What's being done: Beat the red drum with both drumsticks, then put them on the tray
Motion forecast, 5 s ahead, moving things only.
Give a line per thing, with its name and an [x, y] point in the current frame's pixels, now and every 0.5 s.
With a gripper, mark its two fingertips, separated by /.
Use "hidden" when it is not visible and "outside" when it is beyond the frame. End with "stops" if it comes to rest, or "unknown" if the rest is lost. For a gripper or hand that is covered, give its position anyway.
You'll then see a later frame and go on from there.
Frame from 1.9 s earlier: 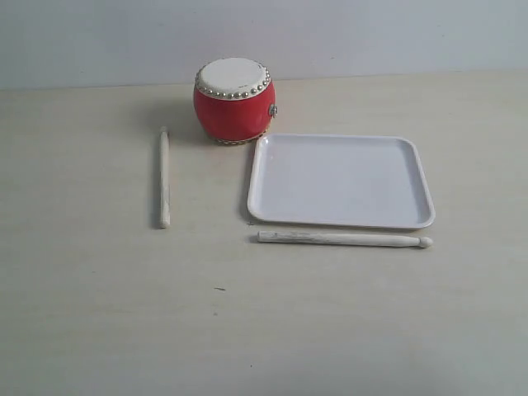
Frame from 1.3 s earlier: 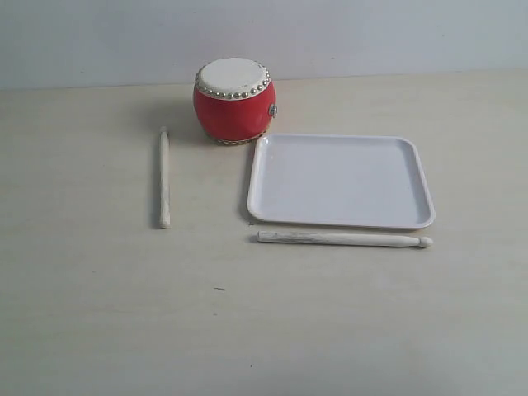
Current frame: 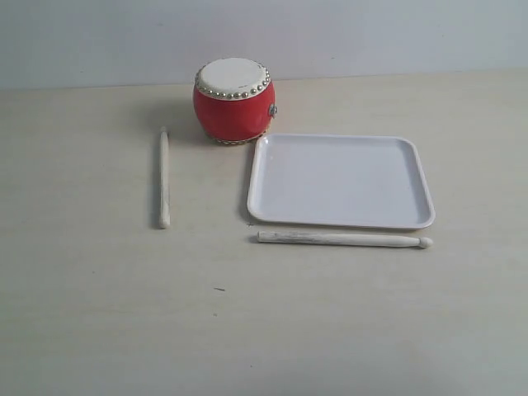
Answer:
scuffed white drumstick: [344, 239] [344, 239] [344, 239] [344, 239] [344, 239] [344, 239] [344, 241] [345, 243] [342, 238] [379, 209] [388, 148]
robot's left gripper: outside outside outside outside [240, 192]/[237, 222] [287, 227]/[291, 255] [282, 233]/[286, 261] [279, 239]/[284, 266] [281, 245]/[283, 257] [298, 230]/[301, 242] [367, 198]/[373, 210]

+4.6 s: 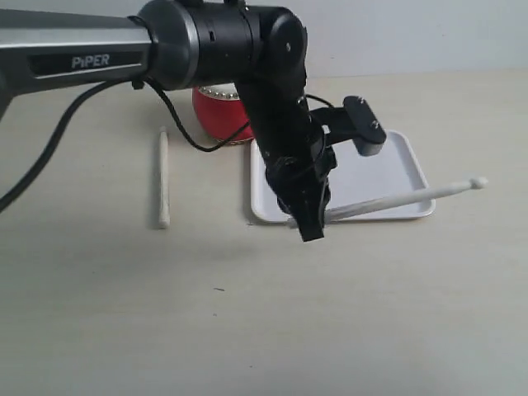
scuffed white drumstick: [388, 202] [388, 134] [388, 67] [358, 50] [334, 35] [321, 22] [307, 9] [317, 11] [332, 16] stops
robot's left gripper: [318, 221]/[321, 234] [371, 201]/[377, 213] [344, 129]/[351, 136] [327, 104]/[332, 109] [322, 93]/[327, 98] [290, 69]/[295, 72] [293, 63]/[299, 66] [329, 76]/[336, 81] [329, 81]/[335, 87] [330, 84]/[337, 88] [312, 76]/[344, 93]
robot's right gripper: outside outside outside outside outside [327, 81]/[337, 77] [317, 43]/[334, 40] [305, 31]/[323, 24] [288, 38]/[298, 33] stops

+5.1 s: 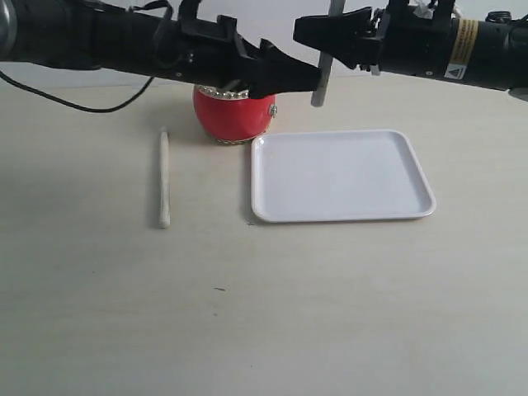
scuffed white drumstick: [335, 13] [374, 11] [383, 17] [383, 17] [382, 18] [381, 19] [381, 19] [380, 20] [391, 22] [412, 25] [464, 26]
plain white drumstick: [164, 177] [164, 177] [164, 177] [164, 177] [164, 177] [164, 177] [163, 178] [162, 178] [137, 143] [115, 104] [125, 86]
robot's left gripper: [297, 72]/[328, 83] [106, 81]/[107, 81] [12, 95]/[13, 95] [129, 137]/[144, 137] [147, 142]/[171, 139] [143, 174]/[175, 171] [146, 194]/[178, 191] [155, 196]/[169, 195] [146, 189]/[159, 189] [80, 117]/[93, 123] [76, 84]/[88, 93]
robot's right gripper: [292, 30]/[297, 28] outside [348, 8]/[354, 9] [348, 8]/[354, 9] [347, 11]/[353, 12] [346, 12]/[352, 13] [344, 13]/[350, 14] [344, 14]/[350, 15] [344, 15]/[349, 16] [367, 9]/[374, 12] outside

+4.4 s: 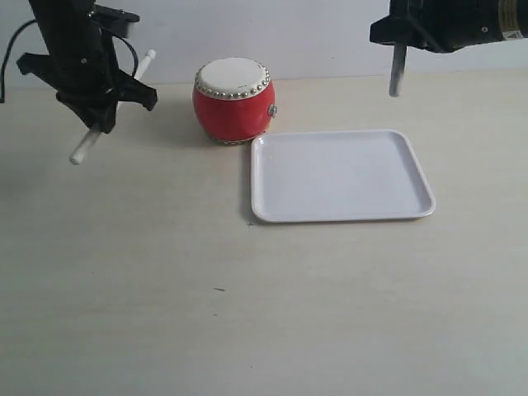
scuffed white drumstick: [402, 25] [454, 26] [506, 27] [438, 32] [341, 37] [301, 95] [298, 73] [292, 77] [289, 50] [285, 91] [300, 19]
plain white drumstick: [113, 107] [123, 90] [133, 72] [146, 89] [160, 114] [151, 73] [162, 72] [164, 81] [167, 95] [156, 55] [179, 121]
robot's left gripper: [94, 124]/[107, 128] [70, 86]/[83, 94] [105, 85]/[114, 95] [120, 82]/[129, 91] [130, 89]/[139, 97] [118, 70]/[128, 78] [151, 150]/[160, 156] [144, 71]/[156, 76] [157, 140]/[168, 146] [135, 34]/[148, 40] [165, 162]/[175, 166]
robot's right gripper: [367, 29]/[374, 31] outside [516, 19]/[525, 11] [319, 98]/[325, 93] [309, 97]/[316, 91] [309, 148]/[315, 143] [288, 62]/[297, 58] [287, 120]/[295, 116] [277, 79]/[285, 76] [279, 139]/[287, 136] outside

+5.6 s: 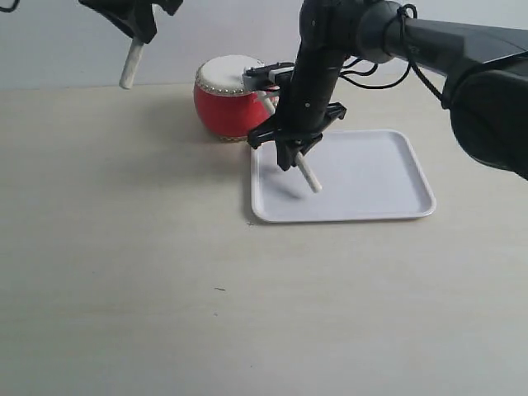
scuffed white drumstick: [283, 131] [307, 35] [327, 81] [327, 126] [341, 123] [316, 139] [328, 137] [323, 142] [312, 145] [315, 129] [328, 126]
plain white drumstick: [145, 15] [152, 41] [130, 48] [130, 60] stops
robot's left gripper: [139, 33]/[152, 39] [152, 99]/[164, 105] [125, 85]/[138, 91] [122, 95]/[135, 101] [121, 95]/[134, 102] [123, 95]/[136, 102] [125, 96]/[138, 102] stops
robot's right gripper: [283, 167]/[290, 164] [310, 58]/[319, 53] [337, 141]/[344, 135] [350, 163]/[351, 155] [367, 141]/[365, 132] [337, 167]/[336, 159] [346, 164]/[345, 156] [341, 173]/[341, 166] [323, 173]/[322, 166] [321, 163]/[321, 155] [357, 151]/[357, 143]

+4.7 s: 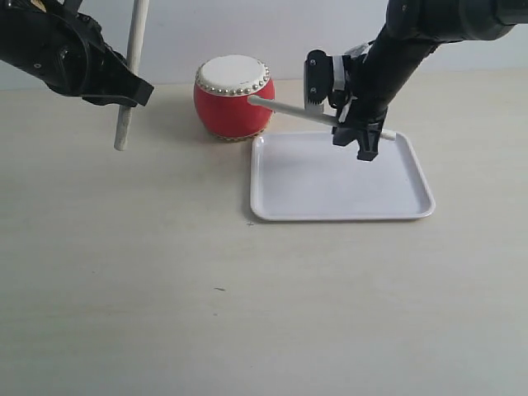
scuffed white drumstick: [322, 118] [332, 132] [340, 149] [334, 158] stops
plain white drumstick: [133, 60] [134, 60] [134, 59] [148, 50] [152, 44] [155, 43] [169, 44] [179, 45] stops
robot's left gripper: [126, 95]/[139, 100] [128, 94]/[141, 100] [128, 94]/[141, 99] [132, 89]/[145, 95] [143, 54]/[152, 55] [164, 55]/[168, 54] [189, 62]/[193, 61] [197, 64]/[201, 63] [199, 65]/[203, 64] [200, 65]/[203, 64] [192, 64]/[207, 62]
robot's right gripper: [341, 145]/[340, 137] [361, 166]/[360, 159] [362, 170]/[361, 159] [360, 166]/[361, 145] [267, 129]/[278, 116] [204, 65]/[215, 55] [187, 99]/[200, 82] [192, 104]/[204, 90] [183, 112]/[190, 103] stops

